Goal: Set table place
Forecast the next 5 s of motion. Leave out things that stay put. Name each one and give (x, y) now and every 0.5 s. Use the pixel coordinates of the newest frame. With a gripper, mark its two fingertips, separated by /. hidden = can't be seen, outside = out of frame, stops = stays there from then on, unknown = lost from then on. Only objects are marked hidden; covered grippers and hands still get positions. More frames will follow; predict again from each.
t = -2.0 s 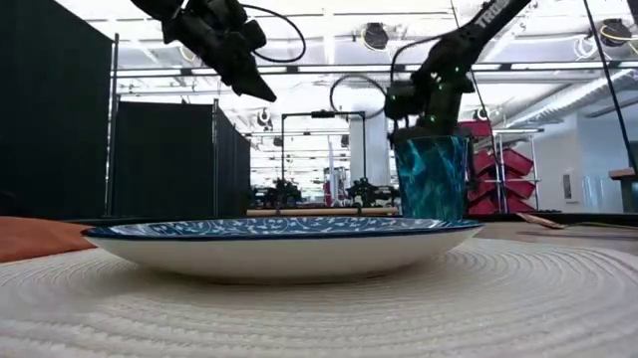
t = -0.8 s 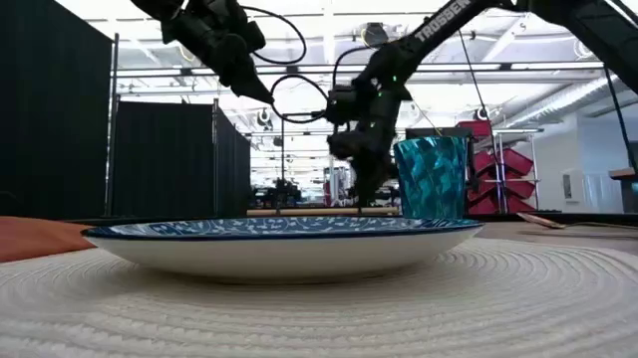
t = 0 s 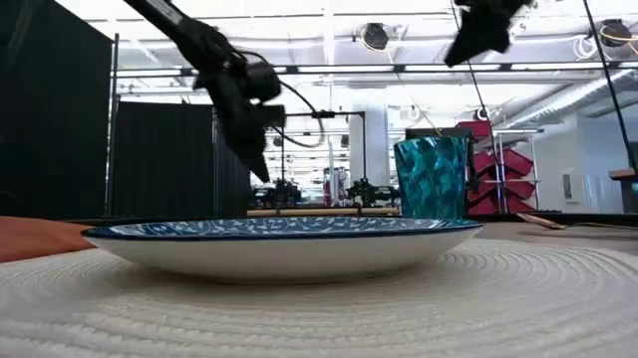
left gripper: (267, 182)/(264, 180) (305, 174)/(302, 172) (341, 154)/(337, 152) (276, 216)/(269, 213) (278, 218)/(272, 215) (280, 221)/(275, 218) (283, 222)/(278, 219) (287, 218)/(281, 215) (284, 221)/(279, 218) (282, 222)/(277, 220) (297, 209)/(292, 207)
right gripper: (449, 67)/(446, 63) (464, 72)/(459, 64) (463, 66)/(458, 57) stops

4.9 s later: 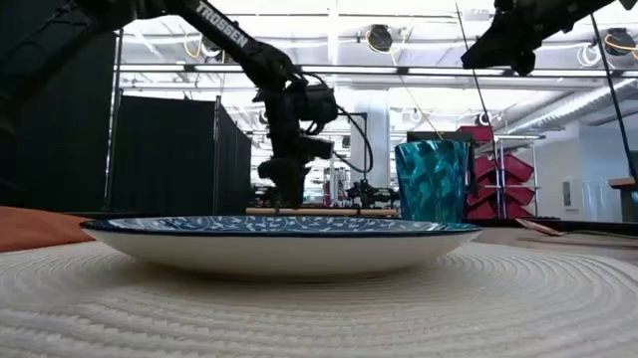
iridescent metal fork: hidden hidden hidden hidden hidden hidden hidden (237, 152) (179, 189) (116, 217) (100, 219)
left gripper: (298, 209)/(292, 207) (294, 212)/(289, 210) (290, 215)/(286, 213) (284, 220)/(280, 218) (282, 223)/(278, 221) (281, 225)/(277, 223) (278, 219)/(274, 217) (247, 175)/(243, 173) (199, 104)/(195, 102) (128, 88)/(123, 86) (116, 166)/(110, 164)

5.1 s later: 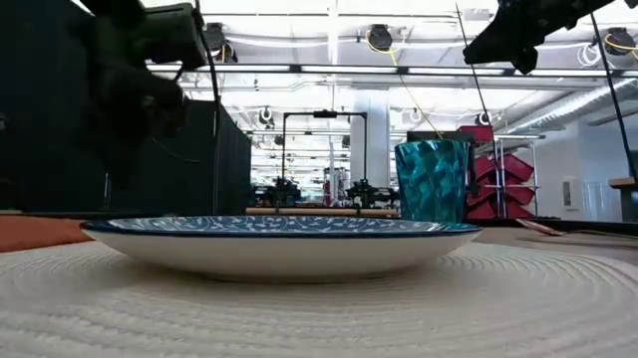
iridescent metal fork: (100, 219) (100, 219) (100, 219) (100, 219) (99, 215) (101, 201) (125, 199) (155, 218) stops
orange cloth napkin: (38, 233) (38, 233) (38, 233) (38, 233) (40, 232) (51, 225) (56, 222) (44, 230) stops
left gripper: (124, 189)/(118, 187) (126, 212)/(120, 209) (104, 212)/(110, 208) (96, 223)/(103, 219) (95, 222)/(100, 220) (106, 210)/(110, 208) (128, 201)/(133, 199) (134, 212)/(142, 210) (134, 221)/(141, 218) (136, 226)/(141, 223) (138, 227)/(143, 224)

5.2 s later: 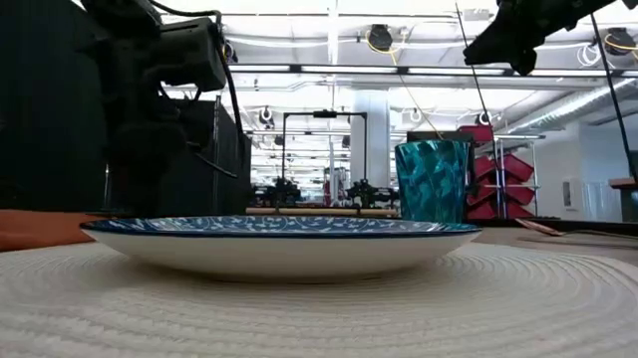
iridescent metal fork: (155, 218) (149, 218) (148, 218) (148, 218) (148, 218) (148, 218) (148, 218) (162, 173) (123, 139) (89, 150) (81, 197)
left gripper: (139, 227)/(144, 224) (142, 214)/(148, 211) (149, 209)/(156, 206) (179, 200)/(186, 197) (197, 201)/(203, 198) (199, 214)/(206, 211) (199, 224)/(205, 222) (220, 184)/(225, 182) (192, 159)/(197, 156) (158, 172)/(163, 168) (141, 211)/(146, 207)
right gripper: (467, 66)/(463, 55) (467, 66)/(463, 55) (467, 66)/(463, 55) (467, 66)/(463, 55) (466, 67)/(463, 56) (464, 73)/(461, 61) (464, 75)/(461, 63) (464, 75)/(461, 63) (466, 77)/(462, 66) stops

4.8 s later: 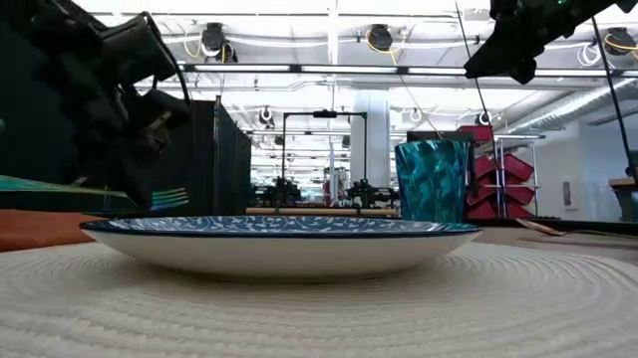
iridescent metal fork: (84, 192) (78, 205) (77, 216) (77, 223) (76, 225) (76, 225) (75, 225) (58, 223) (31, 223) stops
left gripper: (145, 208)/(150, 204) (136, 216)/(142, 212) (66, 214)/(143, 215) (21, 210)/(143, 211) (21, 208)/(137, 205) (27, 206)/(115, 203) (42, 214)/(80, 212) (32, 228)/(44, 225) (1, 230)/(7, 226) (0, 230)/(0, 226) (0, 226)/(5, 223)

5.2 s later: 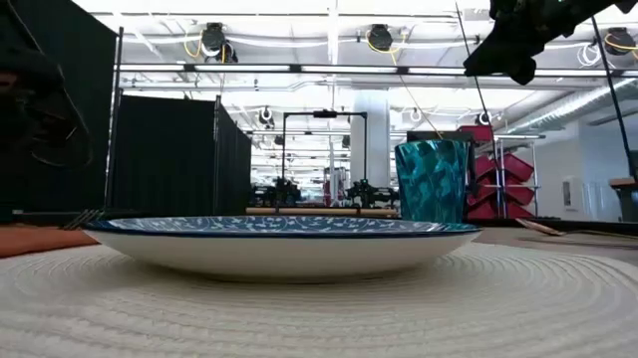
left gripper: (0, 225)/(8, 221) (61, 145)/(64, 142) (121, 66)/(120, 63) (171, 12)/(166, 10) (175, 21)/(169, 19) (177, 23)/(171, 21) stops
right gripper: (466, 77)/(463, 67) (506, 109)/(501, 100) (547, 141)/(539, 133) (588, 166)/(578, 159) (604, 176)/(597, 170) (636, 221)/(636, 213) (633, 227)/(629, 221) (628, 234)/(620, 228) (627, 239)/(618, 235) (636, 239)/(636, 234) (636, 239)/(636, 233)

